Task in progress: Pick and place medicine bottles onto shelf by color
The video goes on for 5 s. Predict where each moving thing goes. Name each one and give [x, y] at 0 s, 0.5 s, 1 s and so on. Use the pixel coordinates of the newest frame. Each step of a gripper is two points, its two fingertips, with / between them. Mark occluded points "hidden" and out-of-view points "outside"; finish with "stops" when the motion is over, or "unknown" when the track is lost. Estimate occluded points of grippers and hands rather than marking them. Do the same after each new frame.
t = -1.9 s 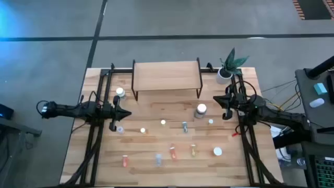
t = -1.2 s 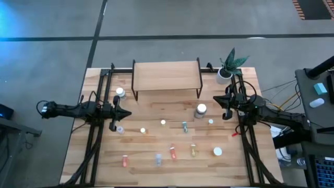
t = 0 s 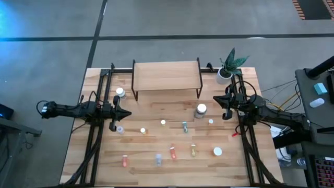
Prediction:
robot's left gripper: [132, 115]/[132, 115] [132, 115]/[132, 115] [132, 115]/[132, 115] [132, 115]/[132, 115] [132, 115]/[132, 115] [131, 115]/[131, 116] [132, 111]/[132, 114] [134, 108]/[134, 112] [139, 112]/[140, 115] [140, 117]/[141, 124] [144, 123]/[144, 133]

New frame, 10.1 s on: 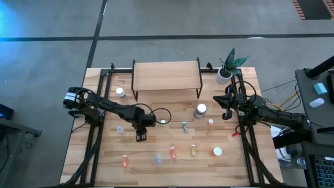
small yellow bottle with white cap: hidden hidden hidden [145, 93] [140, 74] hidden hidden hidden [140, 65] stops
robot's left gripper: [144, 129]/[145, 132] [143, 127]/[143, 130] [144, 111]/[145, 114] [146, 90]/[146, 92] [141, 72]/[142, 74] [142, 63]/[143, 66] [140, 65]/[141, 68] [138, 62]/[140, 67] [133, 57]/[136, 63] [130, 74]/[132, 80] [136, 101]/[137, 107]

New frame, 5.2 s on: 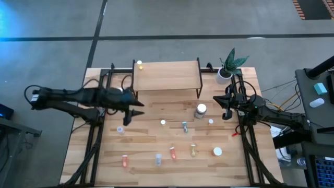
robot's left gripper: [145, 107]/[145, 113] [152, 110]/[152, 117] [153, 108]/[152, 115] [153, 108]/[152, 115] [151, 104]/[151, 112] stops
robot's right gripper: [210, 99]/[210, 99] [210, 99]/[210, 99] [210, 99]/[210, 99] [211, 96]/[211, 96] [205, 100]/[206, 96] [199, 111]/[200, 103] [197, 113]/[199, 103] [201, 111]/[204, 101] [200, 112]/[203, 101] [198, 111]/[200, 103] [198, 110]/[200, 102]

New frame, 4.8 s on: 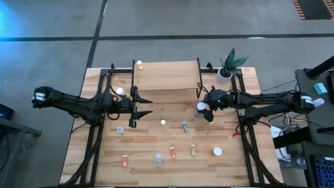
large gray bottle with white cap: [200, 110] [198, 109] [191, 92] [186, 71] [189, 62] stops
robot's right gripper: [198, 110]/[200, 103] [196, 109]/[197, 102] [191, 95]/[192, 86] [183, 71]/[187, 62] [186, 58]/[191, 53] [187, 60]/[192, 55] [188, 60]/[194, 52] [197, 55]/[203, 46] [198, 90]/[199, 77] [200, 113]/[200, 102] [211, 117]/[212, 107]

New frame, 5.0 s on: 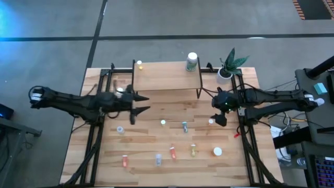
robot's left gripper: [148, 99]/[149, 106] [140, 97]/[140, 104] stops
robot's right gripper: [211, 117]/[212, 107] [211, 122]/[211, 112] [210, 124]/[211, 114] [210, 125]/[211, 115] [209, 125]/[210, 115] [209, 126]/[210, 116] [209, 125]/[210, 117] [209, 124]/[210, 118] stops

